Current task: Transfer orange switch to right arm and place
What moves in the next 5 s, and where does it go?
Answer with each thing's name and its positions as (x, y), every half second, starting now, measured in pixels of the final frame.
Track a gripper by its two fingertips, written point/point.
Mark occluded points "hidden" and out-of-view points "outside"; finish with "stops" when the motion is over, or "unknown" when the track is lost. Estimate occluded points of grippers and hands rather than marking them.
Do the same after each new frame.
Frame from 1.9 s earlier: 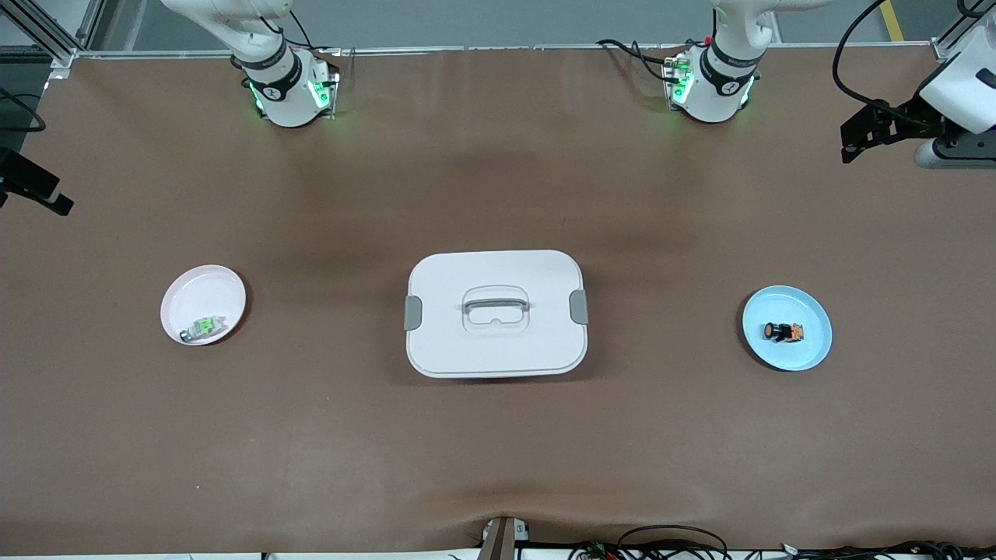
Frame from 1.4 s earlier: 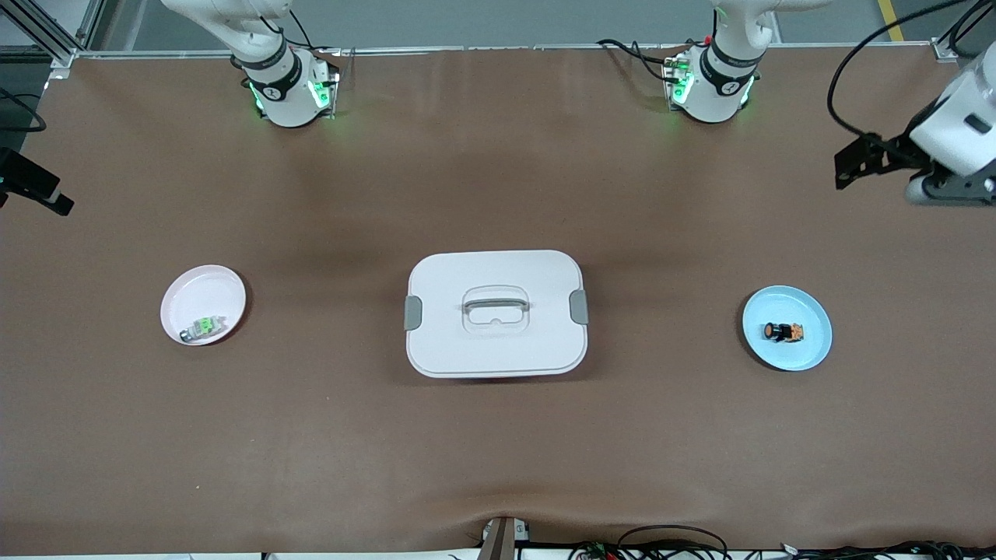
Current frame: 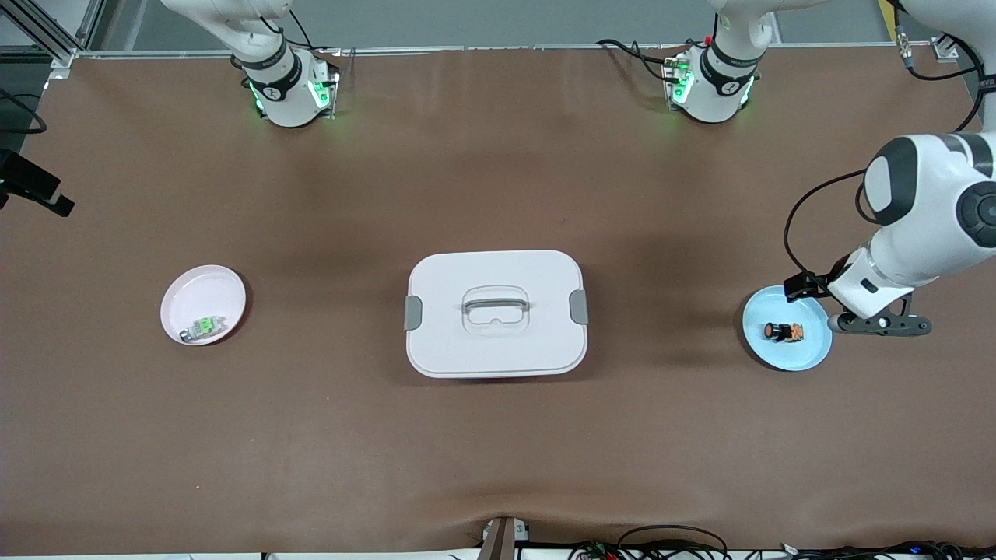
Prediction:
orange and black switch: (784, 331) (784, 331) (784, 331) (784, 331) (784, 331) (784, 331) (791, 327) (798, 322) (777, 295) (713, 256) (633, 213)
robot's left gripper: (792, 299)/(842, 301) (779, 316)/(824, 317) (766, 330)/(808, 331) (764, 333)/(805, 334) (763, 332)/(804, 333) (764, 332)/(803, 332) (767, 333)/(798, 333) (779, 321)/(814, 323) (749, 300)/(784, 295) (674, 269)/(707, 253) (607, 237)/(637, 213)
robot's right gripper: (7, 204)/(68, 210) (6, 204)/(68, 210) (6, 204)/(68, 210) (6, 204)/(68, 210) (6, 204)/(68, 210) (10, 204)/(72, 211) (14, 207)/(75, 213) (16, 207)/(76, 213) (47, 210)/(107, 213) (138, 196)/(199, 194) (254, 178)/(304, 174)

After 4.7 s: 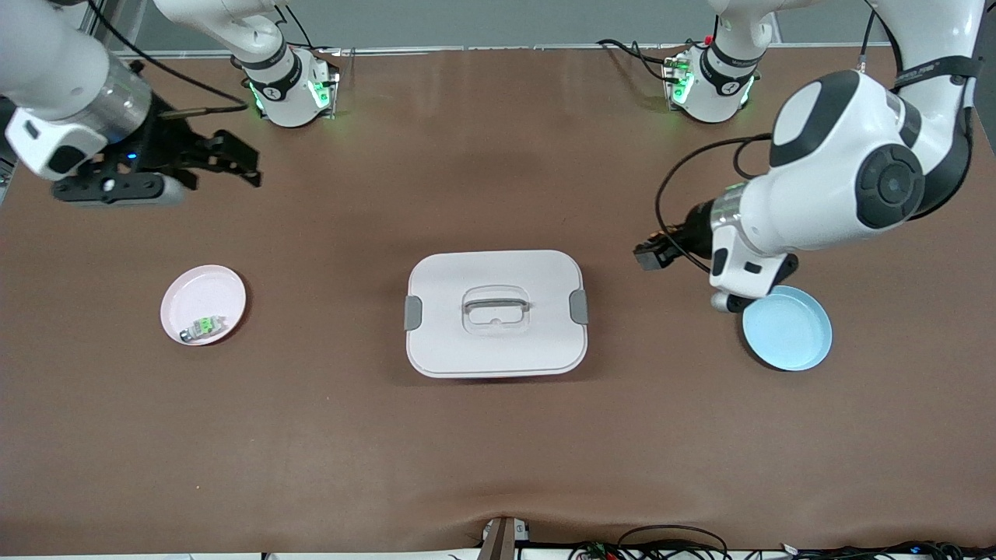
orange and black switch: (675, 236) (601, 196) (556, 172) (503, 152) (494, 149) (490, 147) (488, 147) (486, 146) (476, 146) (465, 157) (453, 160)
robot's left gripper: (642, 256)/(673, 236) (577, 219)/(607, 194) (529, 187)/(558, 160) (481, 178)/(510, 152) (475, 176)/(504, 149) (470, 170)/(499, 144) (470, 171)/(500, 145) (470, 171)/(499, 144) (467, 168)/(497, 142) (466, 173)/(505, 138) (503, 198)/(537, 158)
robot's right gripper: (195, 184)/(253, 181) (297, 178)/(345, 173) (397, 163)/(437, 156) (453, 154)/(483, 151) (472, 163)/(498, 164) (488, 158)/(514, 160) (489, 163)/(515, 166) (495, 169)/(514, 171) (501, 170)/(512, 171) (500, 173)/(508, 174) (492, 174)/(495, 175)

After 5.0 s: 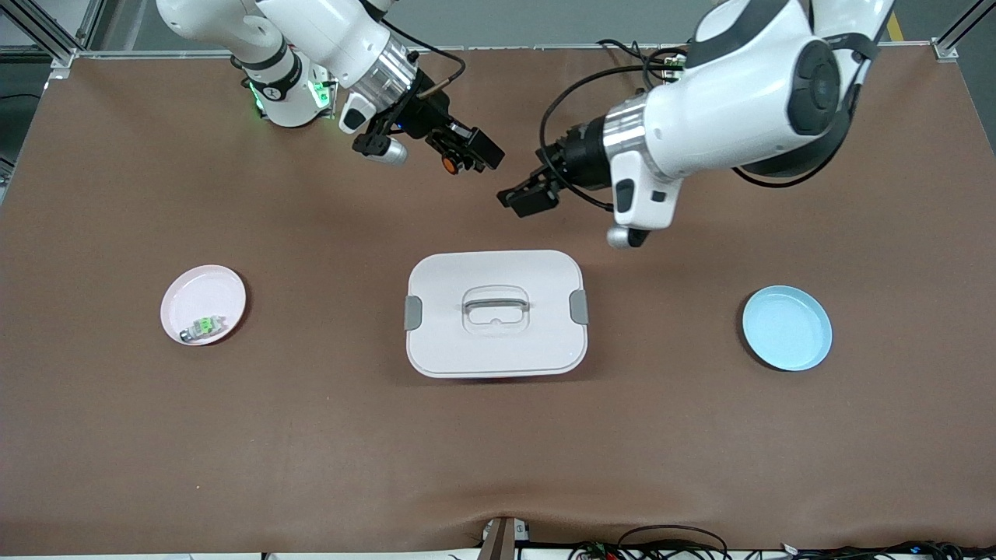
orange and black switch: (453, 160) (412, 170) (331, 194) (250, 218) (193, 240) (159, 269) (170, 282) (179, 285) (183, 290) (186, 295) (189, 300)
robot's left gripper: (503, 198)/(537, 158) (593, 232)/(627, 194) (693, 273)/(736, 243) (756, 285)/(806, 263) (832, 252)/(891, 237) (886, 232)/(949, 222) (856, 204)/(921, 193) (851, 200)/(913, 189) stops
robot's right gripper: (492, 174)/(495, 175) (442, 180)/(447, 180) (357, 197)/(363, 195) (265, 225)/(270, 221) (207, 243)/(211, 239) (168, 279)/(172, 274) (181, 292)/(184, 287) (183, 295)/(186, 290) (194, 302)/(197, 298) (199, 304)/(201, 300) (188, 313)/(203, 291)

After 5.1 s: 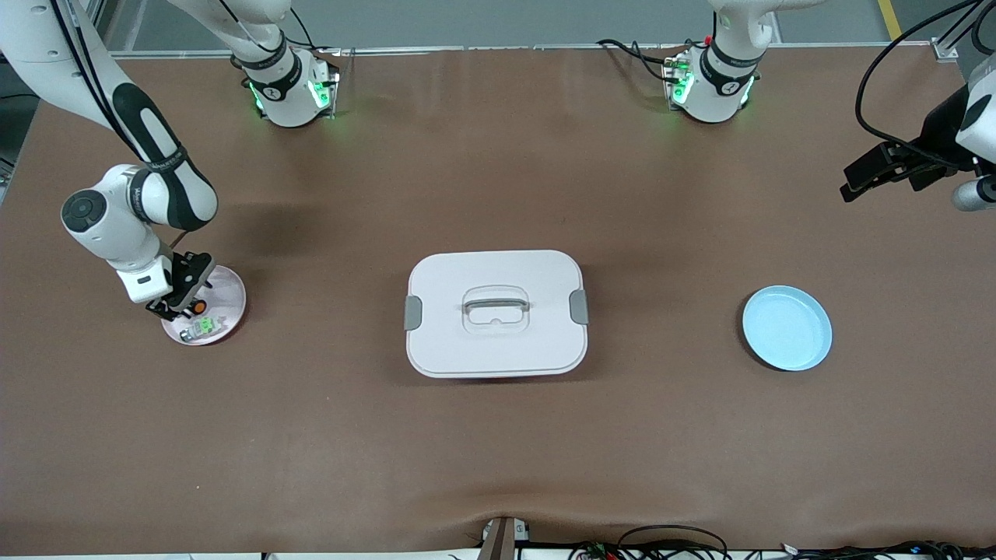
robot's left gripper: (847, 196)/(910, 186) (848, 196)/(912, 185) (850, 195)/(913, 185) (850, 195)/(913, 184) (851, 186)/(915, 176) (854, 182)/(918, 171) (856, 175)/(921, 164) (856, 173)/(921, 162) (854, 174)/(918, 163) (846, 175)/(911, 164) (840, 174)/(905, 164)
robot's right gripper: (185, 316)/(204, 287) (182, 318)/(205, 285) (168, 323)/(193, 289) (167, 305)/(197, 271) (169, 279)/(210, 259) (178, 265)/(223, 262) (157, 250)/(204, 251) (100, 231)/(155, 234) (32, 227)/(98, 232) (21, 230)/(88, 234) (29, 212)/(95, 215)

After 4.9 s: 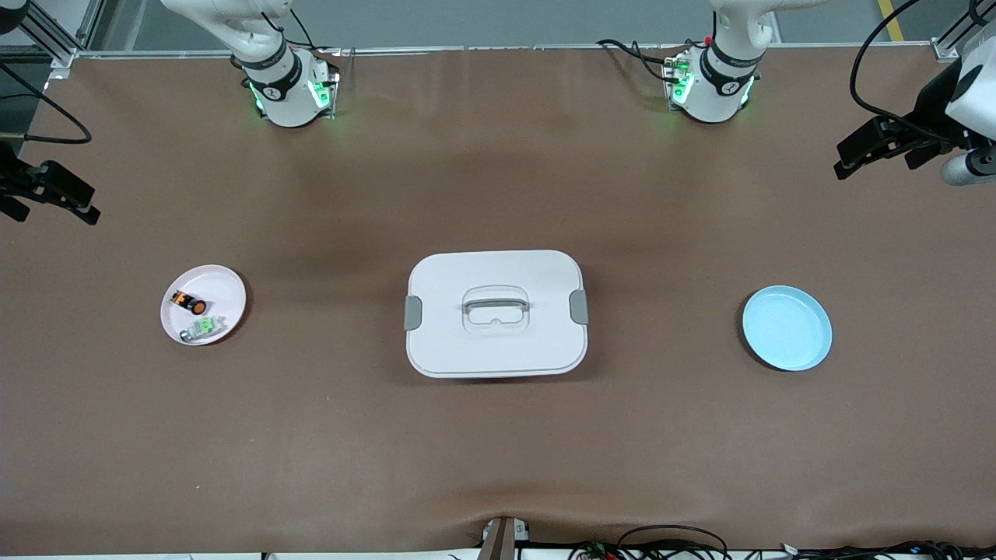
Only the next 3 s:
robot's right gripper: (28, 216)/(94, 219) (34, 200)/(99, 203) (35, 198)/(100, 202) (35, 199)/(99, 202) (36, 199)/(100, 202) (46, 205)/(106, 208) (54, 191)/(113, 193)

